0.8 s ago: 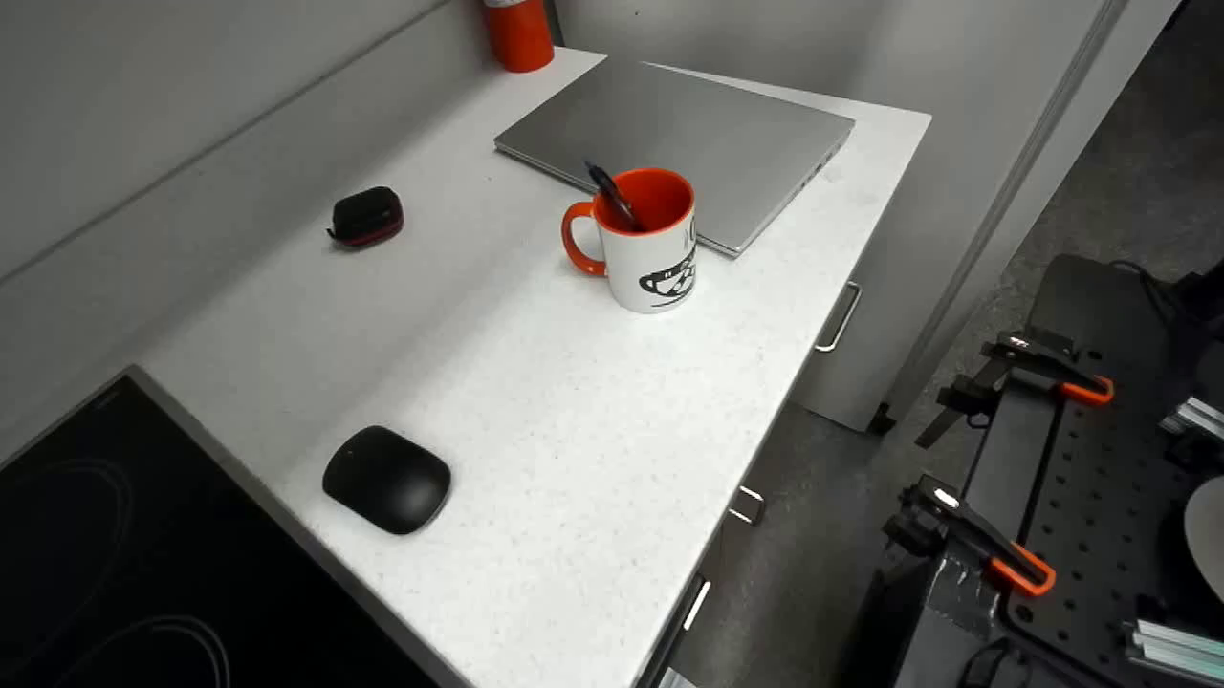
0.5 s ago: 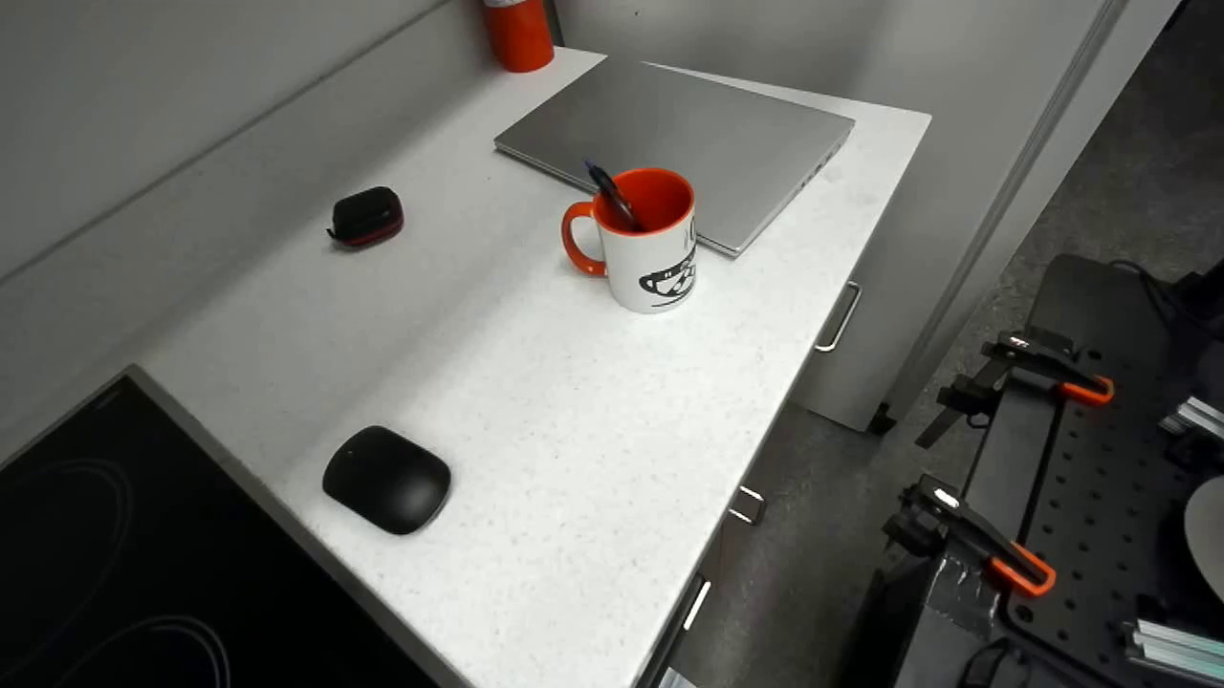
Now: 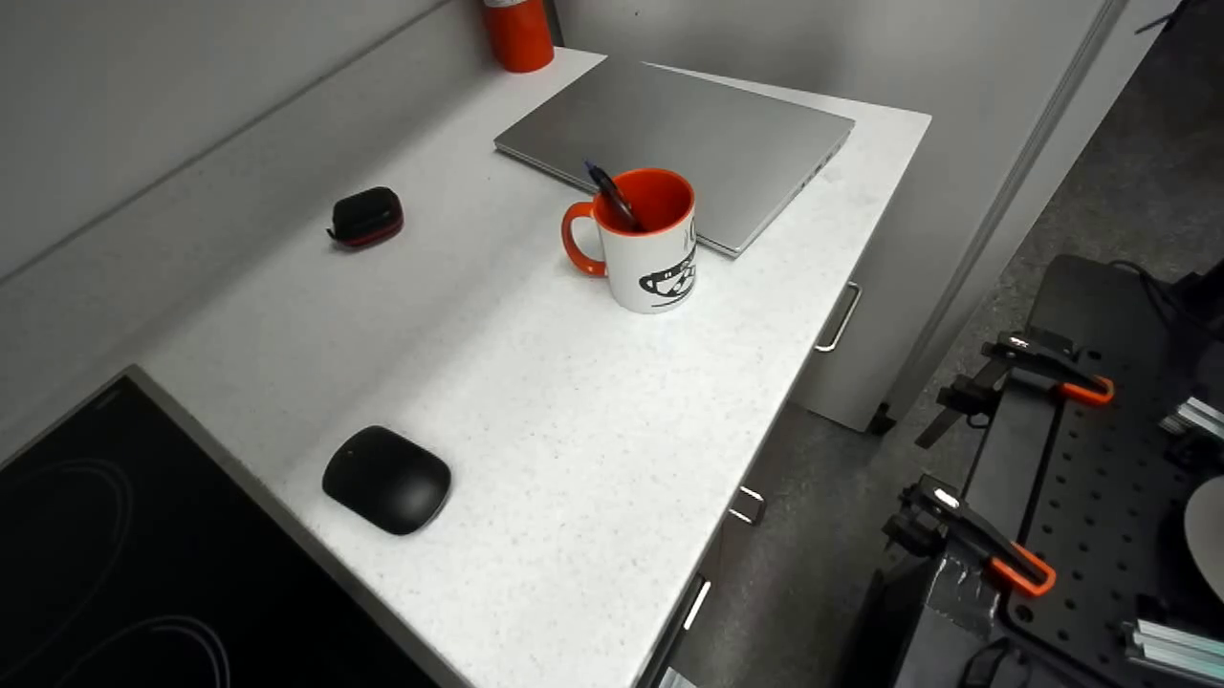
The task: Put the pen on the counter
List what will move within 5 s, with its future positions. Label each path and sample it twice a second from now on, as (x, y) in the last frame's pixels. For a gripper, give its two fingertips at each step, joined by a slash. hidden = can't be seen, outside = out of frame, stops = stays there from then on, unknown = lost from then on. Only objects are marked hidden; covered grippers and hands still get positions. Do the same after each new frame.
gripper: outside (705, 31)/(663, 58) (702, 38)/(660, 66) (702, 38)/(660, 66) (678, 43)/(635, 76) (653, 78)/(611, 121) (630, 118)/(586, 165) (628, 124)/(583, 170) (618, 144)/(575, 195) (604, 173)/(582, 200) (591, 178)/(586, 184)

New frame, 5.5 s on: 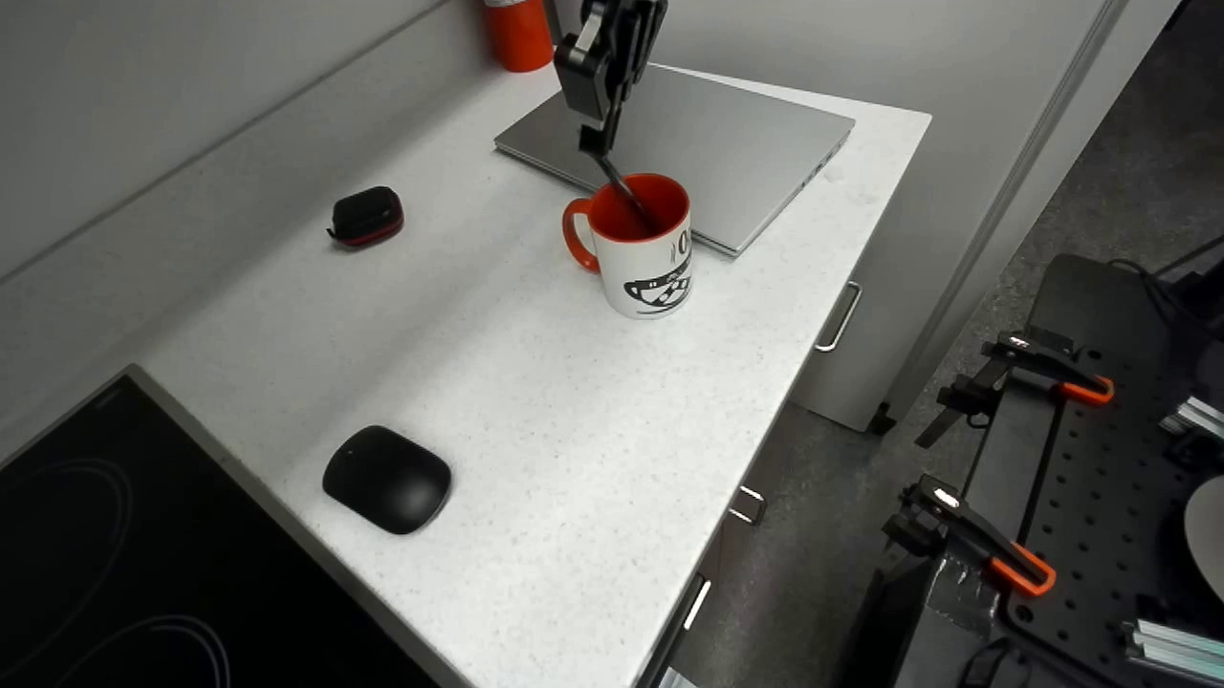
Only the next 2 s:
black pen: (633, 203) (599, 146) (513, 96) (509, 330) (539, 376)
gripper: (600, 145)/(595, 151) (575, 68)/(570, 73) outside (476, 255)/(469, 261) (487, 331)/(481, 338)

